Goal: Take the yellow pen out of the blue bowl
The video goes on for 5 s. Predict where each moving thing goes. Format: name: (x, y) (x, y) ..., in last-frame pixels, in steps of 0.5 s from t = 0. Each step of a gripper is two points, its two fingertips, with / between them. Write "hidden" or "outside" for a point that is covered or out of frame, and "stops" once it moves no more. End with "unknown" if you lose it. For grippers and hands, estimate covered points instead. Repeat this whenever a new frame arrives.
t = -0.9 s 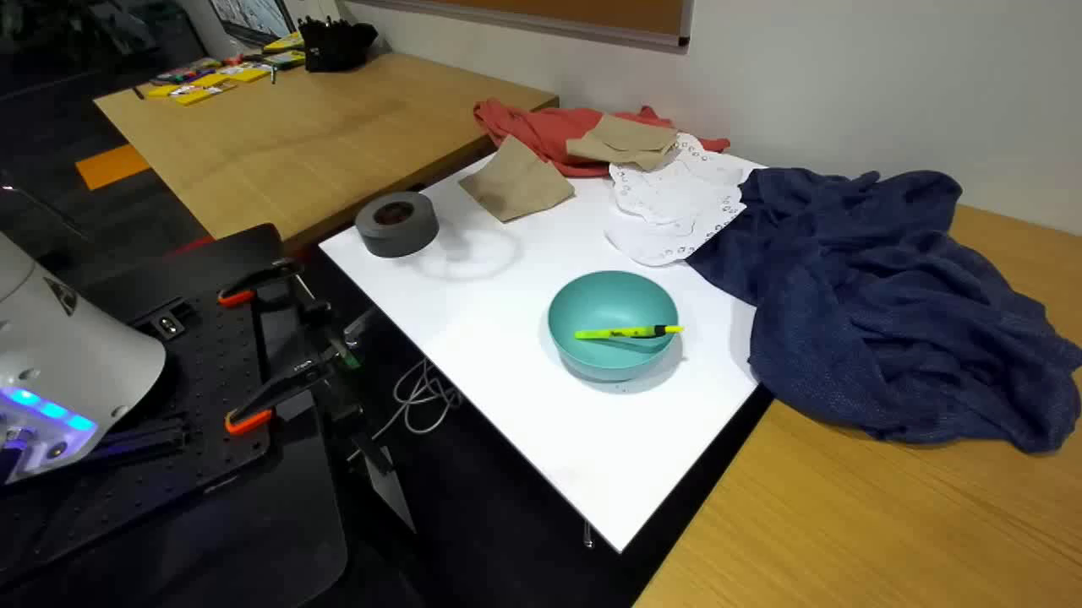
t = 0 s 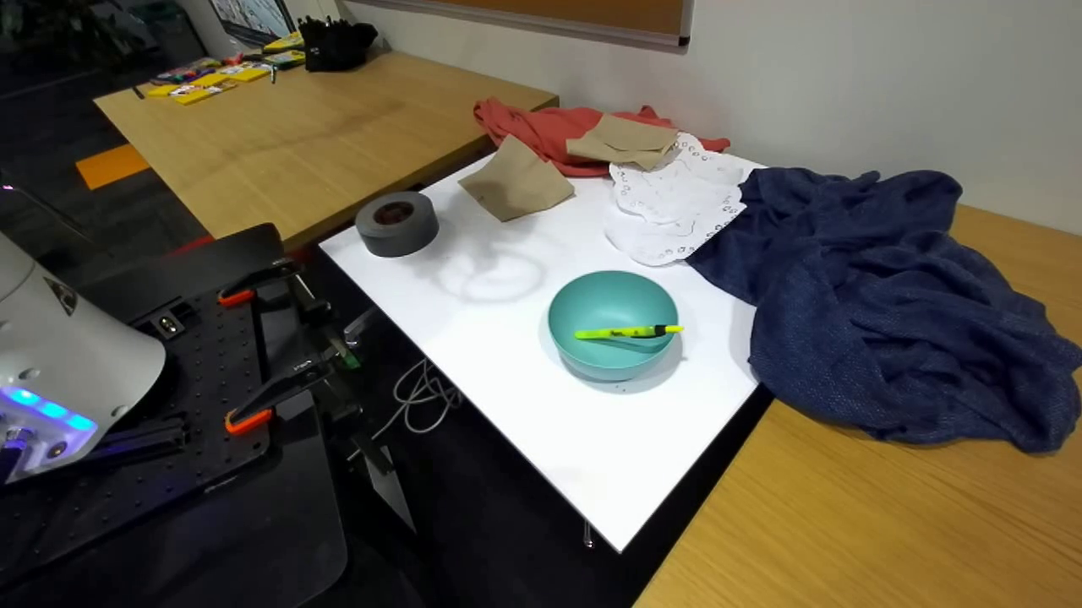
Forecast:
yellow pen: (629, 333) (629, 333) (629, 333) (629, 333) (629, 333) (629, 333) (629, 333) (629, 333) (629, 330) (632, 320) (623, 251)
gripper: outside (444, 38)/(448, 14) (505, 155)/(521, 113) (520, 245)/(540, 197) (524, 246)/(543, 199) (580, 285)/(599, 234) (602, 323)/(619, 275) (617, 349)/(631, 306) (633, 343)/(637, 328) (638, 332)/(640, 324) (637, 264)/(638, 257)

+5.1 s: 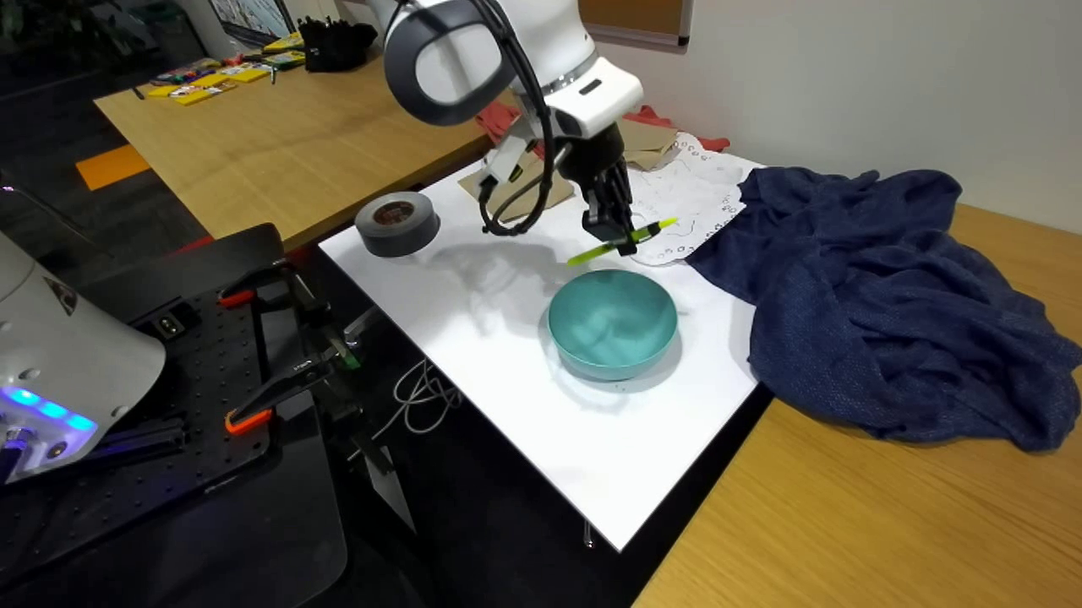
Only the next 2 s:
yellow pen: (622, 241) (563, 185) (510, 187) (503, 219) (497, 252)
gripper: (631, 251)/(632, 244) (573, 190)/(572, 185) (514, 190)/(511, 186) (496, 219)/(492, 215) (502, 224)/(484, 209)

